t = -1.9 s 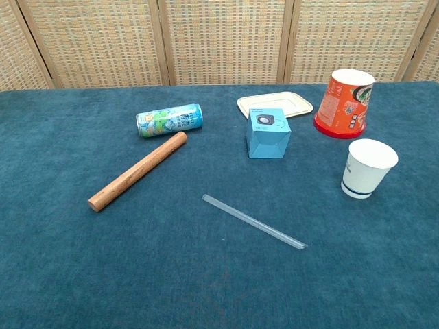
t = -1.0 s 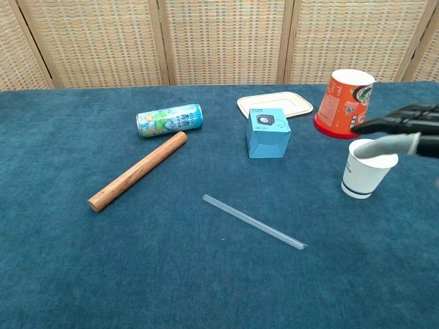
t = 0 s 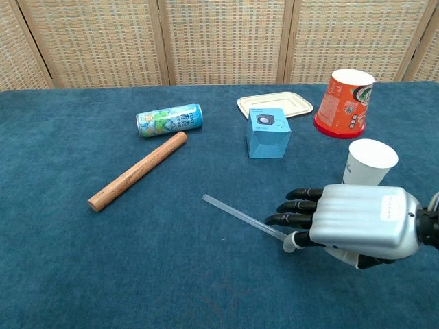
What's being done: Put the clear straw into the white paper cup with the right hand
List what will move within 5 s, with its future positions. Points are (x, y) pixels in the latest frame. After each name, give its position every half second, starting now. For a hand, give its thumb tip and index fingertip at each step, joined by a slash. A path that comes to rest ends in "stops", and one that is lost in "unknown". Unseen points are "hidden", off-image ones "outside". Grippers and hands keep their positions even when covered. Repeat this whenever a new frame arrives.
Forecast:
clear plastic straw: (254, 222) (261, 210) (263, 208) (263, 207) (263, 206) (263, 206) (261, 206) (261, 207) (256, 206) (250, 205) (225, 170)
right robot hand: (325, 249)/(288, 249) (342, 228)/(306, 225) (343, 204)/(310, 200) (317, 193)/(287, 171) (257, 195)/(244, 170) (239, 199)/(233, 177) (237, 202)/(233, 182) (232, 210)/(227, 192) (228, 214)/(226, 203) (223, 214)/(221, 204) (198, 172)/(197, 162)

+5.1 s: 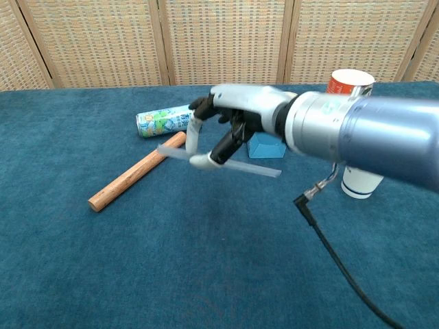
clear plastic straw: (219, 162) (290, 67) (344, 84) (348, 105) (348, 115) (350, 123) (352, 131) (354, 141) stops
right robot hand: (191, 161)/(191, 151) (270, 46)/(269, 37) (329, 58)/(331, 49) (331, 80)/(332, 72) (331, 91)/(332, 83) (335, 100)/(335, 92) (336, 109)/(336, 100) (336, 114)/(332, 107) (339, 112)/(327, 88) (380, 109)/(352, 45) outside

